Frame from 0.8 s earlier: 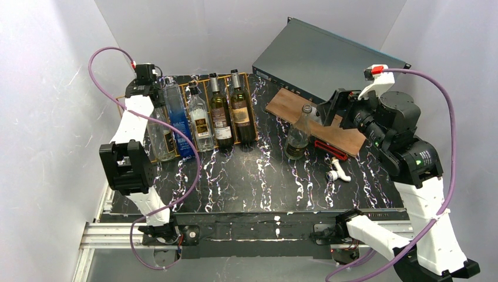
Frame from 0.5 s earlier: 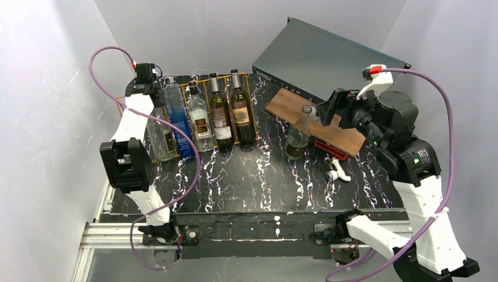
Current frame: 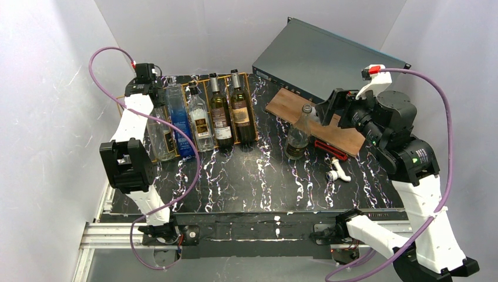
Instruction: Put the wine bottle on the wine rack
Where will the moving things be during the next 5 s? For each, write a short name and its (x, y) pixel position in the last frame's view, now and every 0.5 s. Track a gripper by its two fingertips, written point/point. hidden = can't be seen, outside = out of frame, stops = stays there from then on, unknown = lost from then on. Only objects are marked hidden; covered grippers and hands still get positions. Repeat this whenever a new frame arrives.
clear glass bottle with dark label: (298, 136) (298, 136) (298, 136) (298, 136) (298, 136) (298, 136) (298, 136) (298, 136) (298, 136) (298, 136) (284, 144)
robot's left gripper: (149, 106)/(160, 105) (144, 104)/(158, 101) (148, 100)/(163, 95) (208, 110)/(222, 109) (267, 121)/(281, 135) (286, 123)/(301, 138) (294, 115)/(310, 128) (299, 112)/(312, 123) (302, 111)/(312, 119) (305, 114)/(311, 119) (295, 119)/(301, 124)
robot's right gripper: (318, 105)/(344, 104) (319, 106)/(345, 105) (320, 108)/(346, 106) (319, 109)/(345, 107) (321, 109)/(348, 108) (326, 112)/(353, 110) (329, 113)/(356, 111) stops

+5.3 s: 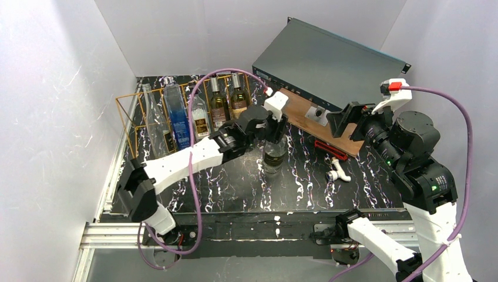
clear glass bottle with dark label: (275, 149) (228, 135) (184, 137) (152, 136) (140, 131) (141, 133) (143, 140) stops
robot's left gripper: (281, 122)/(287, 127) (227, 113)/(234, 116) (178, 114)/(187, 116) (140, 105)/(150, 106) (124, 103)/(134, 102) (125, 109)/(134, 107) (128, 111)/(136, 110) (126, 107)/(134, 106) (126, 106)/(133, 105) (125, 105)/(138, 103) (122, 99)/(144, 95)
robot's right gripper: (328, 113)/(356, 112) (326, 114)/(353, 112) (321, 113)/(348, 112) (315, 109)/(341, 107) (308, 101)/(334, 101) (301, 100)/(325, 101) (300, 101)/(324, 101) (299, 99)/(322, 100) (298, 99)/(321, 100) (298, 99)/(321, 100) (302, 99)/(326, 98)

